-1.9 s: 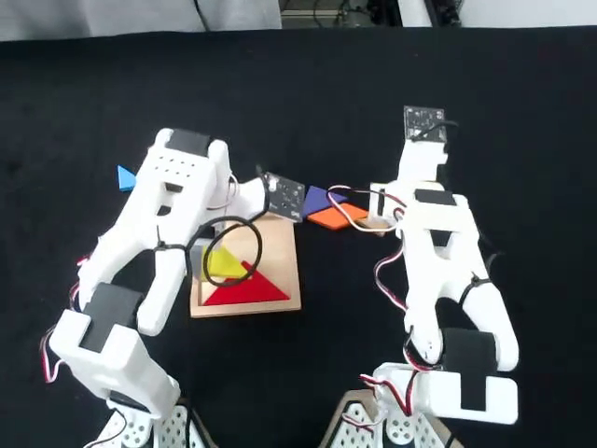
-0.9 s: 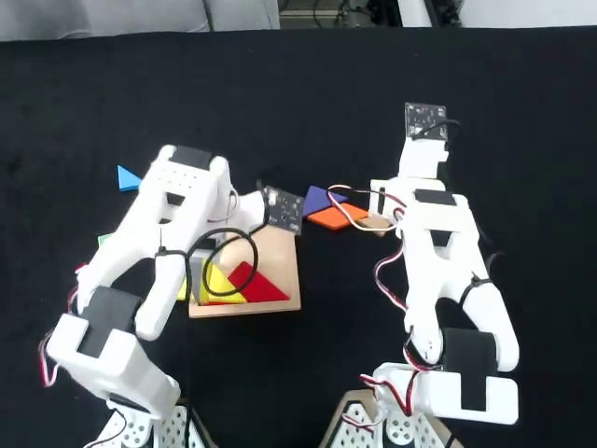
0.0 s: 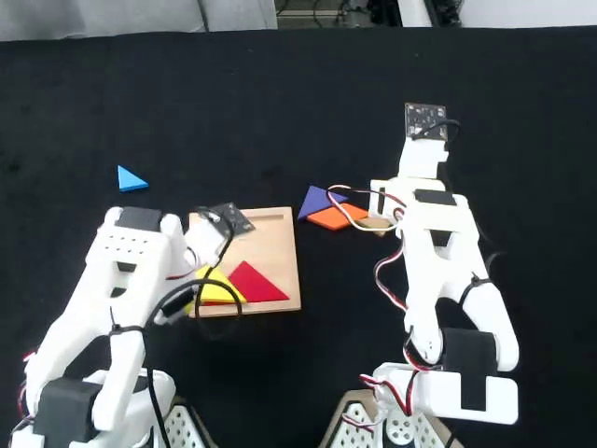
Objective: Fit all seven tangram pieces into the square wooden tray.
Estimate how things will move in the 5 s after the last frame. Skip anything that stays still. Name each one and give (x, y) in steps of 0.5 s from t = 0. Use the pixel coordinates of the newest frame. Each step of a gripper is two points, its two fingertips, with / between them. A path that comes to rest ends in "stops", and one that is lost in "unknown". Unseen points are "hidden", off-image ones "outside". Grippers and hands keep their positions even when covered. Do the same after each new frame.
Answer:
large yellow triangle: (203, 286) (203, 286) (206, 281) (209, 278) (213, 275) (217, 268) hidden hidden hidden hidden (215, 262)
left gripper: (179, 286)/(188, 309) (180, 286)/(188, 309) (177, 277)/(186, 294) (178, 271)/(186, 286) (186, 257)/(194, 269) (192, 231)/(201, 238) (202, 235)/(211, 242) (219, 253)/(228, 261) (229, 261)/(238, 269) (223, 248)/(233, 255) (222, 237)/(234, 244)

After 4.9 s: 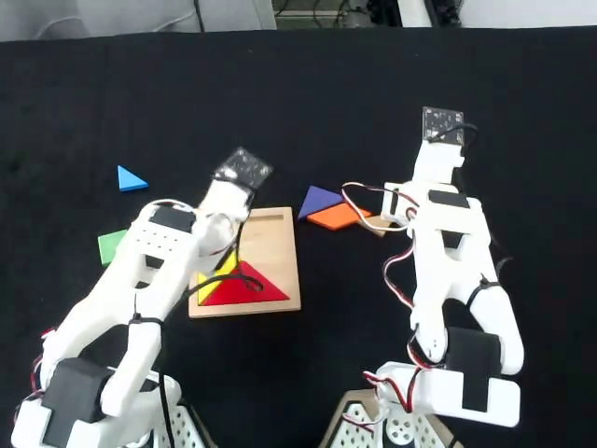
left gripper: (217, 237)/(229, 244) (243, 237)/(254, 244) (236, 225)/(248, 231) (175, 191)/(191, 193) (153, 178)/(161, 176) (153, 178)/(161, 176) (153, 178)/(161, 176) (153, 178)/(161, 176) (148, 179)/(173, 172) (145, 179)/(156, 175) (140, 185)/(190, 168)

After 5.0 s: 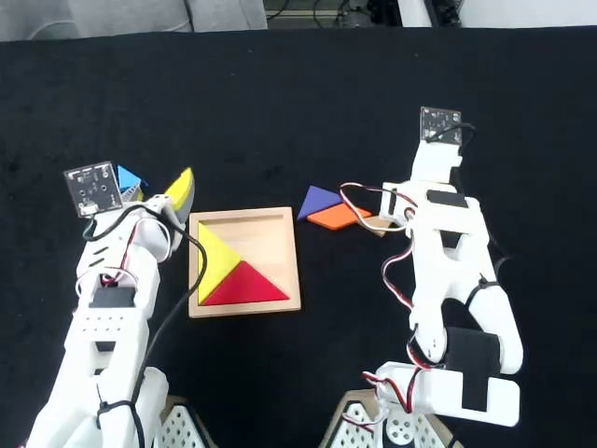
left gripper: (140, 185)/(190, 168) (141, 187)/(188, 173) (141, 188)/(162, 180) (141, 189)/(187, 173) stops

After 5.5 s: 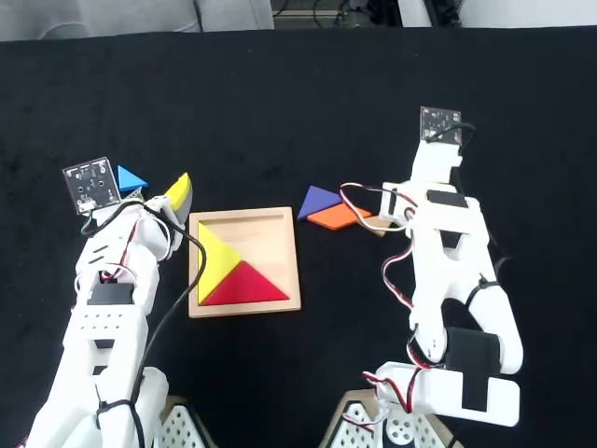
orange parallelogram: (339, 217) (339, 217) (339, 217) (337, 217) (335, 218) (329, 224) (324, 230) (324, 231) (325, 232) hidden hidden
right gripper: (425, 207)/(414, 206) (425, 207)/(414, 206) (405, 212)/(394, 212) (390, 212)/(379, 213) (373, 212)/(362, 215) (365, 220)/(355, 223) (358, 224)/(348, 227) (354, 217)/(343, 221) (347, 212)/(336, 216) (334, 213)/(324, 217) (334, 213)/(324, 217)

